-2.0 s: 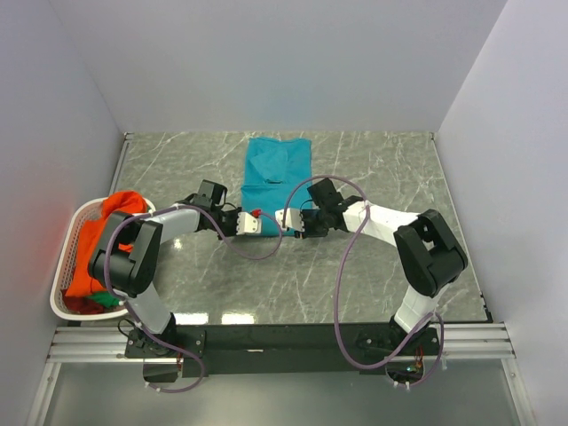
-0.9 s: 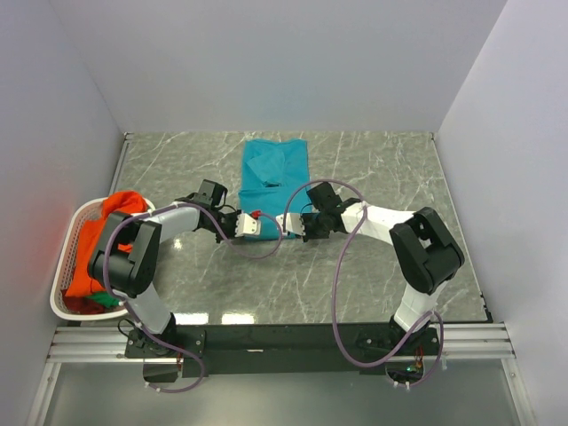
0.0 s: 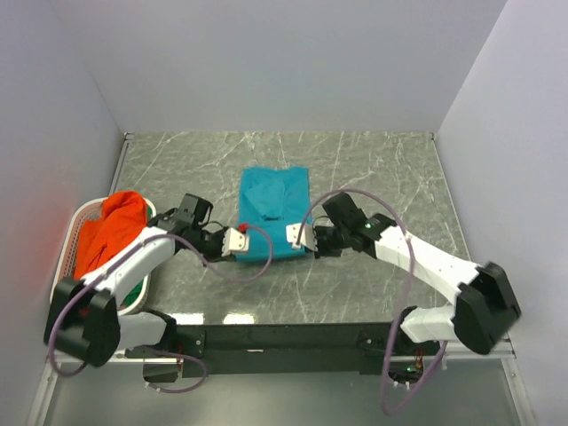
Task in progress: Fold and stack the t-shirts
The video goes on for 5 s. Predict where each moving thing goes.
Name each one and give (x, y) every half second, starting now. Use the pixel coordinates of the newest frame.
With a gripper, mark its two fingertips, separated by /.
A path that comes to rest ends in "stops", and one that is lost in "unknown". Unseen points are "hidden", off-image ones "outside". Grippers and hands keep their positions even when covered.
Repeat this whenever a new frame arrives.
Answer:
teal t-shirt: (273, 214) (275, 224) (274, 224) (274, 246) (274, 256) (274, 257) (274, 262) (273, 265) (274, 264) (275, 259) (275, 255)
robot's left gripper: (235, 260)/(235, 260) (235, 238)/(235, 238) (242, 204)/(242, 204) (235, 242)/(235, 243) (243, 219)/(247, 232) (270, 230)/(271, 242) (272, 249)/(271, 258) (271, 251)/(271, 253) (274, 246)/(274, 246) (276, 230)/(276, 230) (273, 227)/(273, 227)
robot's right gripper: (314, 249)/(314, 249) (316, 236)/(316, 236) (306, 207)/(306, 207) (301, 235)/(301, 230) (304, 183)/(309, 174) (291, 205)/(294, 203) (296, 233)/(300, 233) (287, 213)/(290, 213) (263, 233)/(265, 233) (266, 238)/(268, 238) (268, 238)/(270, 239)

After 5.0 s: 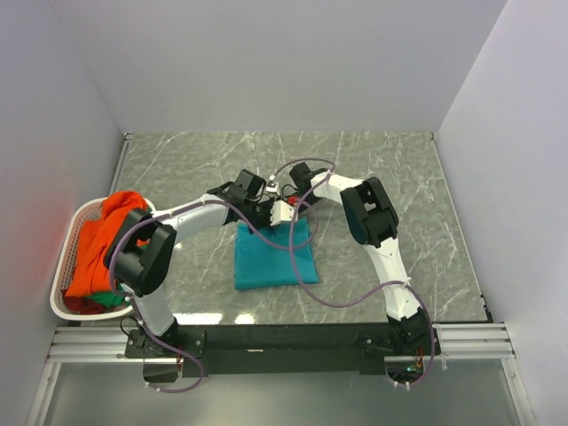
teal t-shirt: (275, 256) (274, 254) (274, 249) (274, 246) (273, 245) (273, 245) (273, 245) (273, 245) (273, 245) (274, 239) (272, 230)
robot's left gripper: (274, 227)/(274, 227) (273, 227)/(273, 227) (273, 219)/(273, 219) (273, 219)/(273, 221) (269, 202)/(271, 217) (238, 200)/(246, 204) (240, 209)/(248, 210) (241, 214)/(247, 215) (245, 215)/(245, 215) (237, 210)/(237, 210) (231, 201)/(236, 201)
robot's right gripper: (267, 238)/(270, 239) (269, 228)/(271, 227) (272, 233)/(274, 232) (276, 223)/(281, 221) (286, 190)/(297, 184) (302, 203)/(311, 199) (300, 209)/(309, 206) (300, 219)/(309, 217) (305, 220)/(305, 220) (309, 212)/(309, 212) (304, 199)/(315, 197)

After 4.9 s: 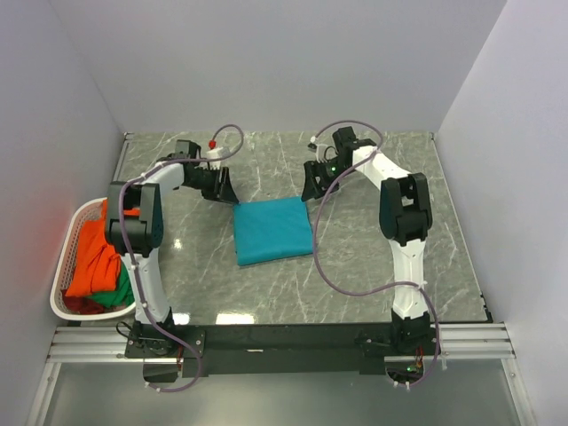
teal t-shirt: (272, 231) (272, 228) (272, 225) (271, 223) (268, 222) (268, 221) (267, 220) (267, 219) (267, 219) (262, 214) (222, 185)
robot's left gripper: (232, 201)/(238, 201) (269, 225)/(269, 225) (255, 206)/(256, 206) (262, 241)/(262, 240) (252, 248)/(252, 248) (246, 234)/(247, 233) (257, 198)/(259, 197) (237, 187)/(244, 184) (263, 190)/(288, 199) (260, 230)/(287, 232) (206, 187)/(231, 183)
robot's right gripper: (302, 200)/(314, 198) (284, 215)/(285, 215) (289, 211)/(289, 211) (270, 236)/(270, 236) (289, 248)/(289, 248) (304, 238)/(304, 238) (286, 204)/(286, 204) (289, 193)/(298, 197) (308, 176)/(325, 175) (323, 187)/(342, 186) (336, 188)/(356, 188)

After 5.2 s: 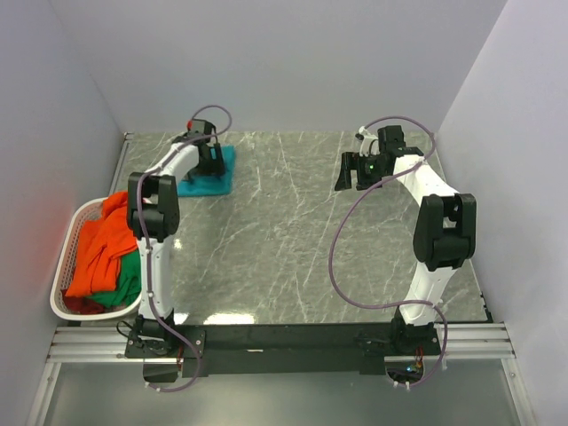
teal t-shirt: (202, 171) (169, 168) (162, 166) (162, 166) (162, 166) (162, 166) (162, 166) (162, 166) (162, 164) (164, 158) (166, 155)
robot's left gripper: (193, 181)/(218, 177) (156, 177)/(182, 174) (148, 173)/(174, 172) (153, 131)/(181, 133) (212, 164)/(239, 172) (190, 170)/(216, 170) (141, 170)/(168, 170) (139, 191)/(165, 191) (141, 189)/(167, 191) (147, 184)/(172, 186) (151, 179)/(175, 181)
robot's right gripper: (336, 189)/(356, 189) (337, 188)/(357, 188) (336, 188)/(357, 188) (340, 171)/(360, 169) (332, 168)/(351, 167) (320, 197)/(338, 193) (323, 196)/(342, 191) (323, 197)/(343, 191) (324, 197)/(345, 191) (324, 195)/(344, 190) (324, 188)/(345, 182)

